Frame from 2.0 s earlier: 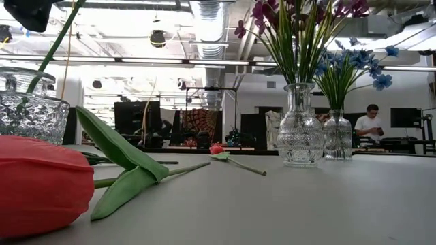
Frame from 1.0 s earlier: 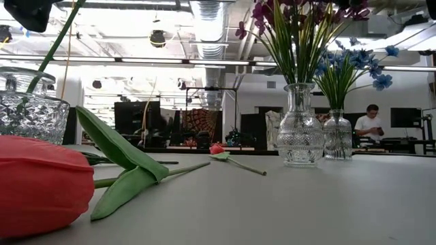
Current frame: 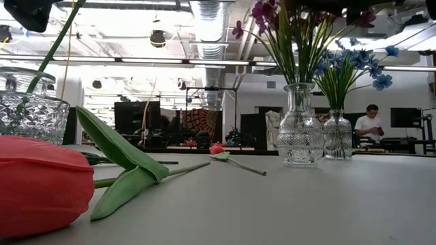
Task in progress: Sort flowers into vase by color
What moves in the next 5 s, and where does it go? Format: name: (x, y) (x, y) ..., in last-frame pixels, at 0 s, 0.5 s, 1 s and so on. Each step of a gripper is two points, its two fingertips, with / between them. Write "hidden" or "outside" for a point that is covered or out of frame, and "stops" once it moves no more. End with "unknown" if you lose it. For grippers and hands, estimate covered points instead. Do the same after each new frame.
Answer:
purple flower bunch: (298, 48) (297, 52) (298, 54) (299, 55) stops
robot's left gripper: outside outside outside outside outside outside outside outside (101, 3)/outside (112, 79)/(112, 70) (117, 117)/(118, 108)
robot's right gripper: outside/(297, 1) outside/(299, 3) (318, 4)/(323, 10) (334, 7)/(340, 13) outside outside outside outside outside stops

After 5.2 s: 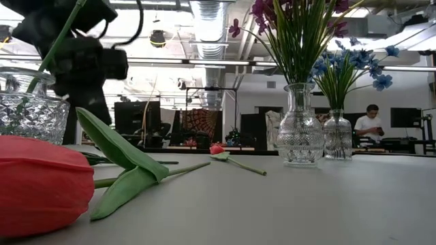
blue flower bunch: (94, 155) (94, 155) (94, 155) (94, 155) (94, 155) (96, 153) (101, 135) (113, 100) (135, 58) (154, 30) hidden
thick green flower stem: (49, 57) (47, 56) (36, 55) stops
robot's left gripper: (110, 135)/(111, 125) (105, 159)/(105, 151) (102, 169)/(100, 164) (103, 169)/(101, 166) (106, 168)/(105, 168) (111, 165)/(111, 165) (136, 135)/(136, 135) (172, 97)/(172, 97) (193, 51)/(193, 51) (205, 18)/(205, 17) outside

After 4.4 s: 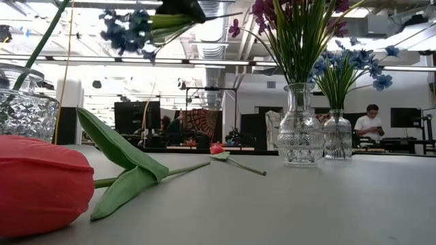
robot's left gripper: (204, 23)/(204, 22) outside outside outside outside outside outside outside outside stops

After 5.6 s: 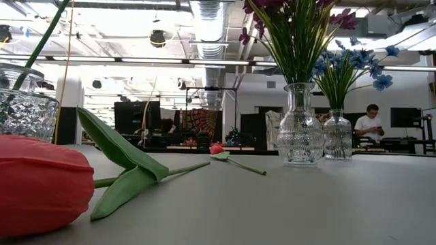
blue flower bunch: hidden hidden hidden (345, 2) (348, 5) (345, 10) (344, 19) (344, 30) (343, 36) (344, 37) (347, 31)
robot's left gripper: outside outside outside (204, 0)/outside (215, 11)/(215, 11) (204, 40)/(204, 40) (197, 54)/(197, 54) (197, 54)/(197, 54) (199, 50)/(199, 50) stops
robot's right gripper: outside outside outside outside outside (342, 6)/(343, 7) (339, 33)/(341, 34) (338, 49)/(340, 50) (336, 53)/(338, 54) (336, 50)/(338, 52) (332, 48)/(340, 54)

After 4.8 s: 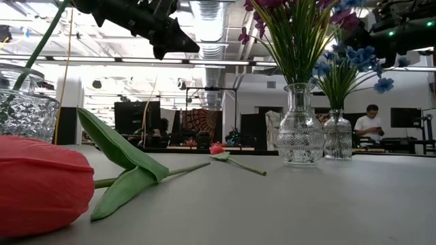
blue flower bunch: (345, 36) (350, 24) (356, 15) (349, 22) (343, 29) (337, 35) (337, 35) (337, 35) (337, 30) (339, 17) (341, 10)
robot's right gripper: (333, 51)/(339, 54) (333, 39)/(342, 46) (337, 30)/(343, 35) (334, 36)/(334, 37) (328, 43)/(329, 43) (321, 55)/(321, 55) (321, 50)/(321, 50) (321, 51)/(321, 51) (314, 60)/(314, 60) (321, 34)/(321, 34) (321, 6)/(321, 6)

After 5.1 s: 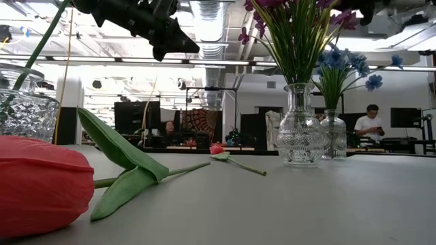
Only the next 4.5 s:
blue flower bunch: (341, 8) (346, 9) (350, 10) (349, 17) (342, 29) (336, 36) (331, 39) (326, 39) stops
robot's right gripper: (320, 3)/(320, 3) outside (317, 12)/(317, 12) (316, 36)/(316, 36) (317, 53)/(317, 53) (316, 54)/(316, 54) (312, 58)/(312, 58) (306, 56)/(306, 56) (303, 54)/(303, 54) (303, 54)/(303, 54)

